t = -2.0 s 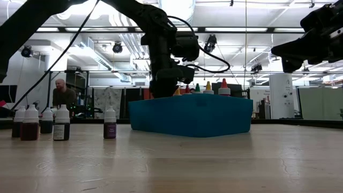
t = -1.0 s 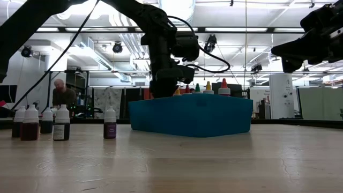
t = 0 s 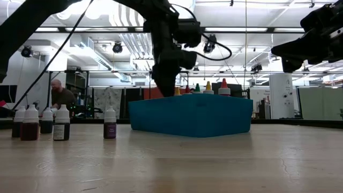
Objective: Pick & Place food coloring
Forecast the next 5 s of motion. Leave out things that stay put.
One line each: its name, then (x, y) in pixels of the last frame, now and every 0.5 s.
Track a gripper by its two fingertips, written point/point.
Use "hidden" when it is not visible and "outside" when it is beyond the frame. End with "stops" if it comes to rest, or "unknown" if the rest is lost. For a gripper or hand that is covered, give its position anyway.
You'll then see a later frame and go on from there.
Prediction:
robot's left gripper: (173, 97)/(174, 95) (169, 86)/(170, 83) (171, 82)/(170, 79) (162, 74)/(160, 69) (121, 74)/(115, 68) (81, 81)/(72, 76) (62, 97)/(51, 93) (66, 102)/(58, 100) (60, 103)/(63, 99) (56, 111)/(61, 108) (55, 119)/(61, 118)

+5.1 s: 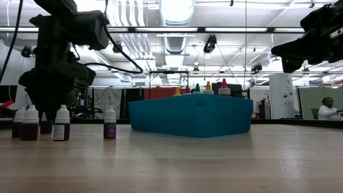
dark dropper bottle with white cap: (47, 121) (47, 121) (55, 115) (79, 94) (115, 82) hidden hidden hidden hidden hidden hidden
robot's left gripper: (55, 120)/(61, 118) (55, 120)/(59, 119) (61, 117)/(63, 116) (85, 92)/(87, 90) (118, 79)/(119, 77) (146, 75)/(147, 73) (156, 87)/(157, 85) (158, 98)/(160, 97) (162, 101)/(164, 101) (163, 102)/(163, 101) (162, 107)/(163, 107)

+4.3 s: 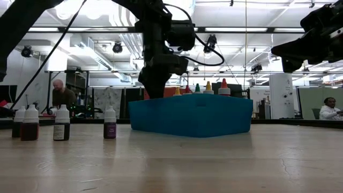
robot's left gripper: (162, 102)/(163, 101) (163, 102)/(164, 102) (162, 112)/(163, 111) (163, 112)/(164, 111) (164, 115)/(165, 115) (164, 115)/(165, 115) (164, 115)/(165, 114) (166, 96)/(168, 95) (164, 86)/(166, 84) (153, 85)/(153, 82) (124, 87)/(122, 84)

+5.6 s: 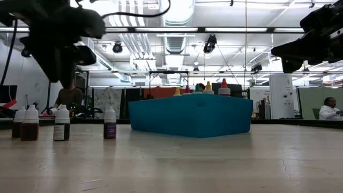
dropper bottle with red label: (20, 122) (20, 122) (20, 122) (20, 122) (20, 122) (20, 122) (20, 122) (20, 122) (24, 115) (47, 98) (85, 87)
robot's left gripper: (76, 81)/(68, 78) (47, 84)/(35, 81) (38, 100)/(27, 97) (34, 106)/(24, 104) (33, 107)/(26, 104) (33, 108)/(29, 105) (34, 115)/(30, 113) (34, 115)/(32, 114) (34, 112)/(32, 111) (56, 87)/(55, 86) (94, 83)/(93, 82)

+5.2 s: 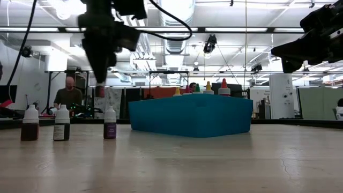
dropper bottle with red label: (100, 85) (134, 86) (146, 94) hidden hidden hidden hidden hidden hidden hidden hidden
robot's left gripper: (107, 82)/(106, 81) (141, 78)/(141, 77) (154, 87)/(154, 87) (154, 93)/(155, 92) (157, 102)/(157, 102) (157, 107)/(158, 107) (157, 110)/(157, 110) stops

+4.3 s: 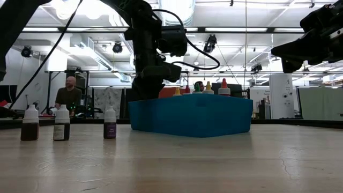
robot's left gripper: (158, 112)/(159, 111) (158, 112)/(159, 111) (158, 111)/(159, 111) (158, 112)/(159, 111) (156, 108)/(158, 107) (158, 95)/(160, 93) (152, 78)/(152, 75) (138, 75)/(134, 70) (134, 68)/(125, 63) (131, 81)/(122, 78) (128, 104)/(117, 103)

